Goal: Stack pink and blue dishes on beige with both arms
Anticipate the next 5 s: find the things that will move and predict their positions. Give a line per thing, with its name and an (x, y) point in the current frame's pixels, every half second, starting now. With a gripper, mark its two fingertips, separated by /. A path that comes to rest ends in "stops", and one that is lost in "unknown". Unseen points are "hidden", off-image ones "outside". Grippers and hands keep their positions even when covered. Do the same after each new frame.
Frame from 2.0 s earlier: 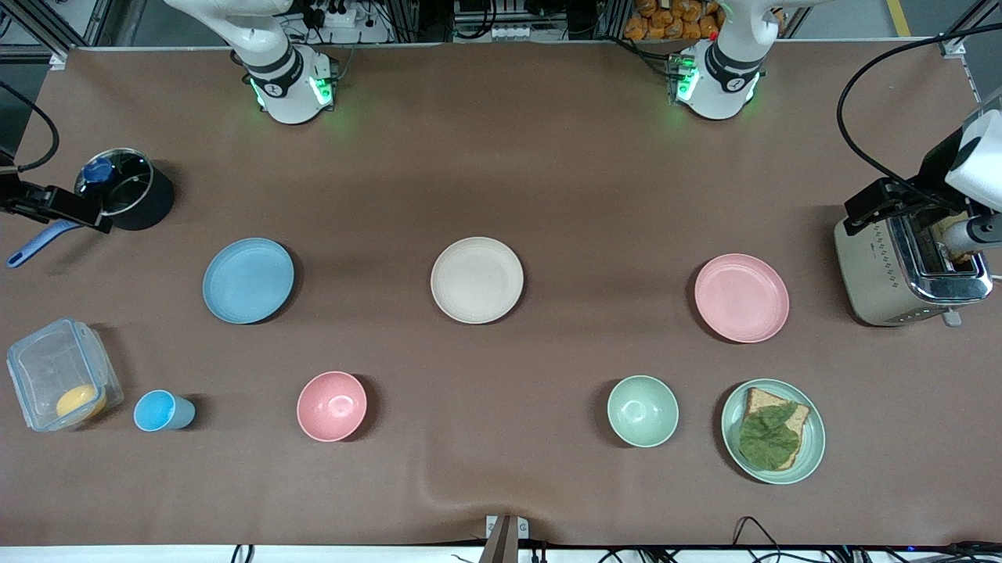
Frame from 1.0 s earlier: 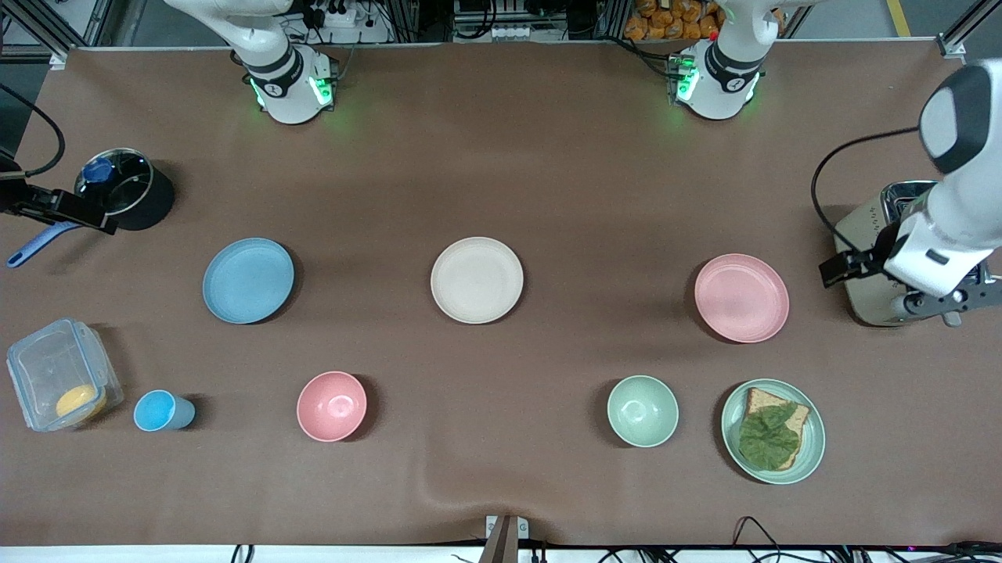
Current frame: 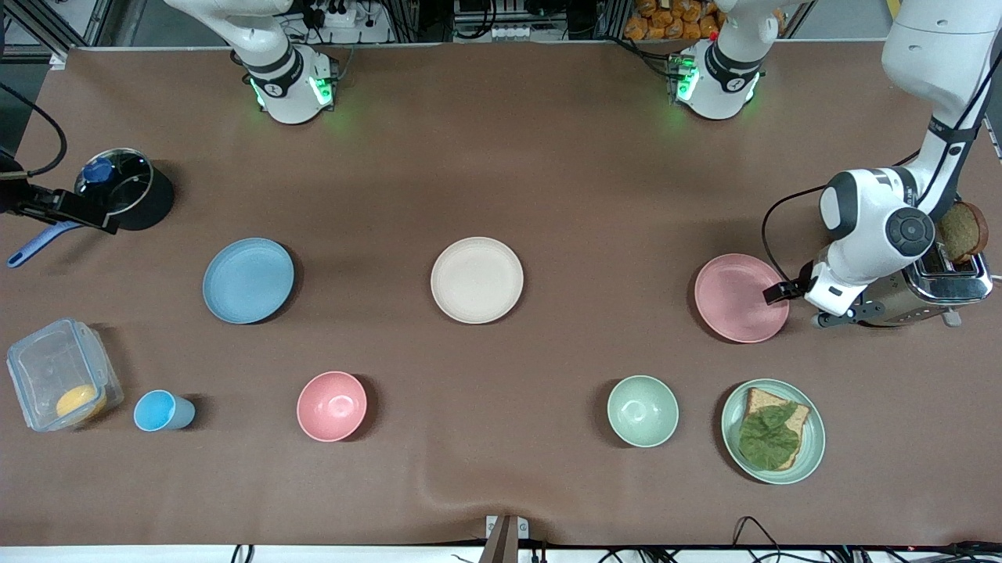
pink plate: (742, 297) (742, 297) (738, 307) (720, 321) (661, 314) (580, 292) (544, 285) (509, 278) (480, 273) stops
robot's left gripper: (770, 301)/(808, 292) (774, 301)/(797, 295) (782, 300)/(786, 299) (764, 309)/(766, 308) (719, 301)/(721, 300) (612, 273)/(614, 273) (544, 258)/(546, 258) (520, 254)/(522, 254) (522, 264)/(524, 263) stops
robot's right gripper: (60, 219)/(115, 228) (60, 219)/(115, 228) (60, 219)/(115, 227) (61, 219)/(116, 227) (74, 233)/(125, 243) (105, 272)/(150, 275) (136, 278)/(177, 275) (163, 287)/(200, 281) (184, 288)/(219, 283) (202, 287)/(227, 284) (222, 282)/(223, 282)

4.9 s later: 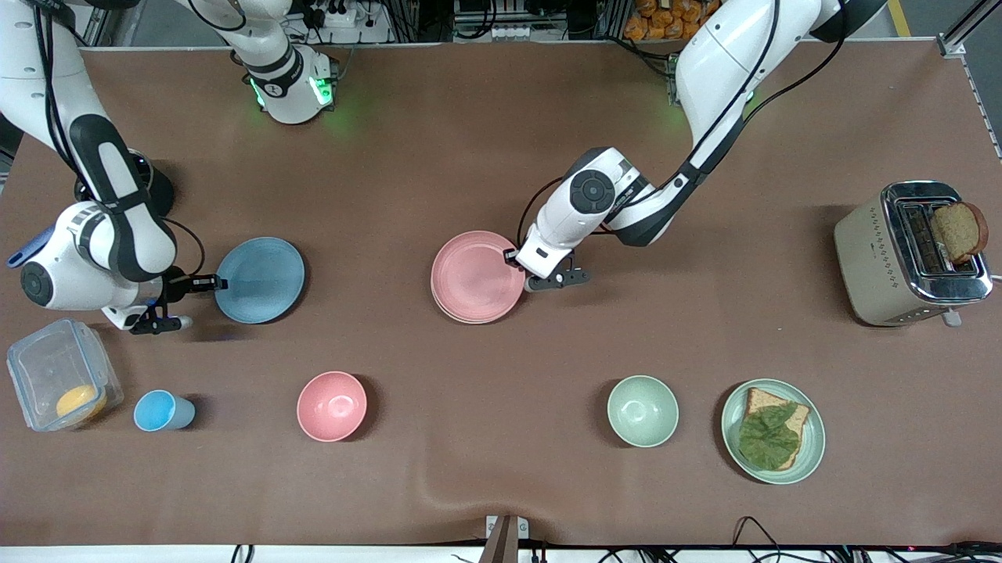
blue plate: (258, 280) (257, 282) (254, 282) (296, 289) (352, 292) (413, 281) (460, 269) (474, 269) stops
robot's left gripper: (520, 266)/(522, 266) (510, 271)/(528, 269) (529, 297)/(570, 289) (674, 305)/(726, 296) (789, 263)/(855, 255) (803, 232)/(871, 223) (804, 212)/(873, 204) (837, 213)/(907, 204) stops
robot's right gripper: (220, 284)/(225, 284) (217, 283)/(219, 283) (211, 282)/(212, 282) (244, 285)/(246, 285) (311, 285)/(312, 285) (368, 271)/(369, 271) (421, 261)/(423, 261) (432, 258)/(434, 258) (425, 262)/(441, 265) (395, 282)/(430, 289) (320, 301)/(356, 309)

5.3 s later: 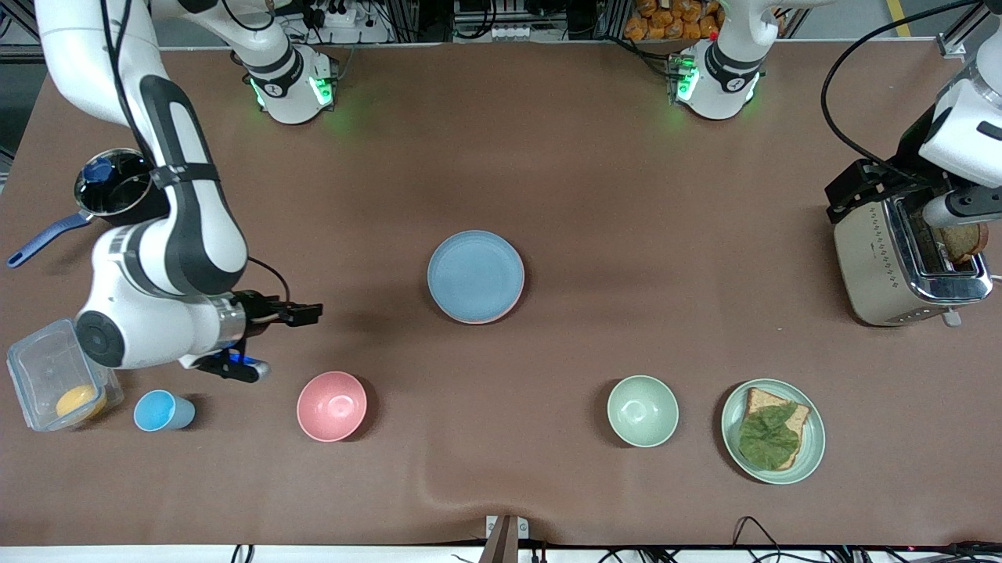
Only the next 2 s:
robot's left gripper: (834, 218)/(902, 209) (836, 215)/(904, 206) (839, 212)/(907, 202) (842, 211)/(910, 202) (856, 211)/(925, 202)
robot's right gripper: (277, 300)/(318, 308) (188, 296)/(233, 301) (96, 249)/(152, 255) (39, 218)/(99, 226) (38, 222)/(99, 230)

